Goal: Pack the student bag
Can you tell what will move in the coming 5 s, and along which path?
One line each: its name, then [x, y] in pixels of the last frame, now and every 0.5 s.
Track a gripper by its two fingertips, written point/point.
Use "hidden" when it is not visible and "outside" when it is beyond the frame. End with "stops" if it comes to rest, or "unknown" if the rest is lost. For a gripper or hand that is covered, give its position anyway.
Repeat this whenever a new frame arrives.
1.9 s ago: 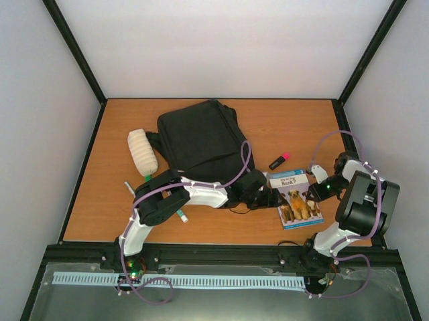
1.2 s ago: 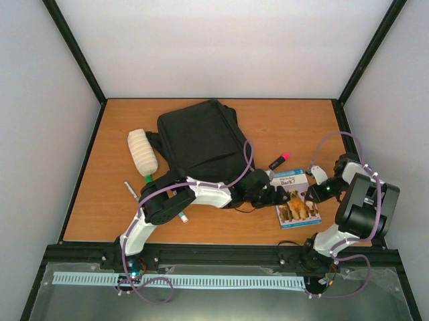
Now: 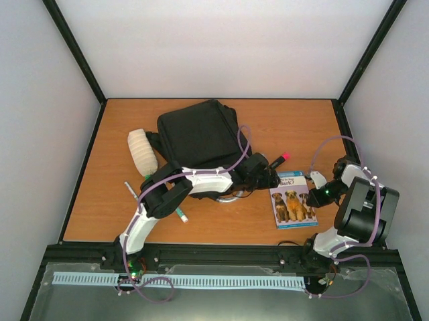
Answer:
dog picture book: [293, 199] [292, 199] [294, 197] [295, 196] [286, 185] [263, 176] [248, 179] [241, 182] [240, 179] [241, 170] [242, 162]
robot's left gripper: [261, 184]/[279, 180] [268, 182]/[283, 177] [274, 180]/[281, 176] [280, 186]/[281, 185] [275, 172]/[276, 172] [250, 161]/[250, 161] [235, 165]/[236, 166] [230, 167]/[230, 168] [228, 164]/[232, 171] [229, 178]/[229, 179] [229, 165]/[229, 165]
robot's right gripper: [307, 204]/[310, 204] [307, 205]/[310, 204] [307, 204]/[310, 204] [307, 204]/[310, 204] [305, 183]/[314, 179] [293, 164]/[303, 155] [271, 160]/[276, 147] [267, 160]/[267, 157] [268, 160]/[268, 160] [267, 156]/[267, 156] [266, 161]/[266, 151]

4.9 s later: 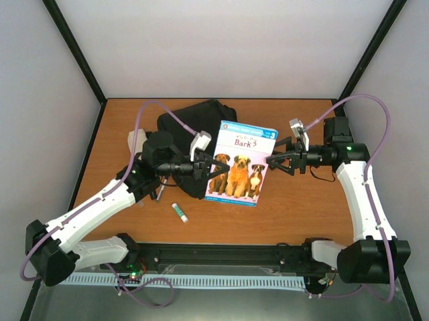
dog picture book: [241, 163] [244, 154] [246, 147] [251, 144] [274, 149] [286, 149] [288, 149] [288, 149] [289, 149] [286, 146] [271, 156]
robot's left gripper: [228, 167]/[229, 168] [234, 154]/[234, 154] [234, 152]/[234, 152] [222, 150]/[232, 155] [194, 148]/[210, 157] [201, 165]/[215, 179] [207, 175]/[218, 190] [212, 178]/[221, 191] [213, 182]/[217, 188] [218, 167]/[218, 167] [212, 154]/[212, 154]
robot's right gripper: [267, 160]/[266, 150] [262, 169]/[258, 161] [260, 163]/[259, 162] [264, 155]/[264, 155] [284, 163]/[284, 163] [292, 163]/[292, 163] [294, 163]/[294, 163] [294, 163]/[294, 163] [294, 163]/[294, 163] [294, 155]/[294, 155] [279, 165]/[280, 165]

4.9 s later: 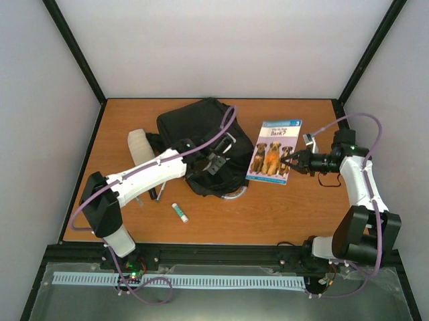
dog picture book: [274, 152] [251, 186] [234, 186] [224, 187] [218, 182] [221, 179] [226, 182] [229, 192] [230, 199] [229, 198] [224, 179]
black backpack: [205, 147] [204, 148] [205, 148] [205, 148] [202, 147] [200, 147] [201, 149] [206, 156] [211, 162] stops
robot's left gripper: [212, 155]/[213, 155] [210, 154]/[210, 154] [209, 154]/[210, 154] [208, 153]/[208, 153] [208, 152]/[208, 153] [207, 152]/[207, 152] [211, 158]/[211, 158] [218, 166]/[219, 166] stops
robot's right gripper: [281, 160]/[282, 161] [261, 192]/[261, 192] [241, 186]/[241, 186] [233, 188]/[233, 189] [229, 186]/[229, 186] [228, 178]/[235, 181] [239, 180]/[248, 177] [249, 203]/[252, 190] [258, 223]/[253, 205] [248, 224]/[242, 211] [237, 200]/[235, 193]

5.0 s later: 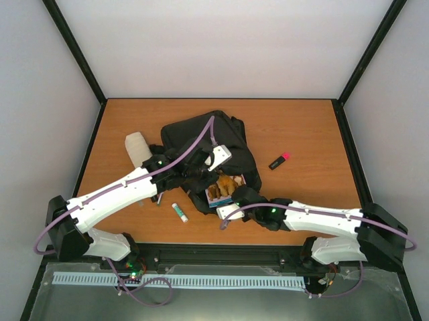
dog picture book: [223, 178] [219, 167] [217, 161] [217, 158] hidden hidden hidden hidden hidden hidden hidden
black backpack: [211, 162] [212, 162] [212, 163] [212, 164] [214, 165] [214, 165] [214, 165] [228, 160] stops
robot's left gripper: [218, 169]/[218, 169] [219, 170]/[219, 170] [219, 170]/[219, 170] [218, 169]/[218, 170] [197, 144]/[220, 160] [151, 157]/[176, 150] [170, 165]/[192, 157] [192, 147]/[213, 143] [171, 138]/[195, 135] [138, 160]/[164, 156] [136, 166]/[160, 162]
robot's right gripper: [236, 200]/[234, 193] [231, 188]/[229, 186] [232, 180]/[230, 177] [236, 185]/[234, 176] [247, 209]/[246, 193] [249, 189]/[256, 173] [253, 187]/[261, 171] stops

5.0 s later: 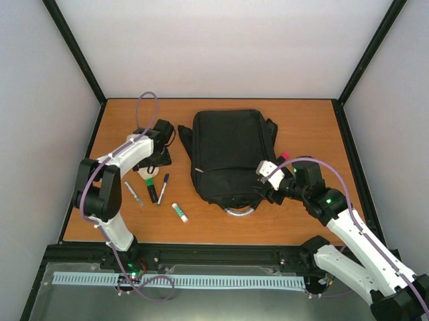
cream pencil case: [142, 155] [142, 155] [142, 152] [155, 144] [192, 150] [203, 170] [193, 191] [185, 200] [183, 201] [194, 198] [208, 188]
robot's left gripper: [137, 167]/[160, 162] [135, 171]/[157, 166] [139, 170]/[154, 165] [151, 148]/[163, 144] [190, 157]/[199, 156] [199, 191]/[208, 192] [184, 212]/[194, 213] [178, 218]/[188, 219] [177, 220]/[185, 221] [188, 219]/[192, 220] [203, 205]/[207, 206]
robot's right gripper: [254, 187]/[262, 171] [254, 188]/[262, 172] [254, 188]/[262, 172] [254, 188]/[261, 172] [253, 189]/[261, 174] [258, 200]/[263, 183] [256, 208]/[257, 190] [246, 202]/[246, 186] [238, 168]/[238, 167] [233, 143]/[234, 143] [236, 143]/[236, 143]

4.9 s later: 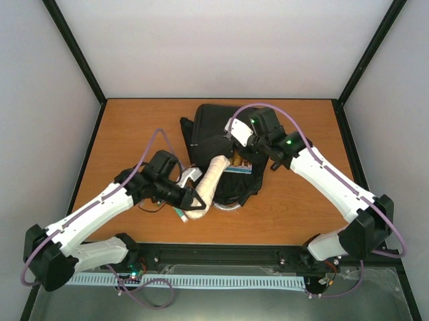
dog picture book: [235, 146] [238, 150] [242, 155] [242, 156] [242, 157] [242, 157] [242, 157] hidden hidden hidden hidden
black backpack: [229, 154] [232, 157] [234, 163] [236, 162] stops
cream pencil case: [207, 187] [216, 192] [215, 187] [219, 183] [227, 187] [230, 189] [232, 187] [238, 182] stops
robot's left gripper: [201, 206]/[205, 207] [208, 211]/[212, 212] [208, 198]/[213, 199] [206, 188]/[217, 190] [201, 180]/[220, 184] [211, 214]/[211, 214] [222, 204]/[222, 204] [231, 189]/[231, 189] [220, 199]/[220, 200] [202, 204]/[220, 208] [184, 175]/[206, 173]
robot's right gripper: [235, 143]/[235, 142] [239, 142]/[239, 142] [242, 158]/[242, 158] [243, 167]/[243, 167] [245, 169]/[245, 169] [245, 169]/[245, 169] [245, 169]/[245, 169] [246, 167]/[246, 166] [246, 168]/[247, 167] [239, 199]/[241, 179] [246, 183]/[252, 166]

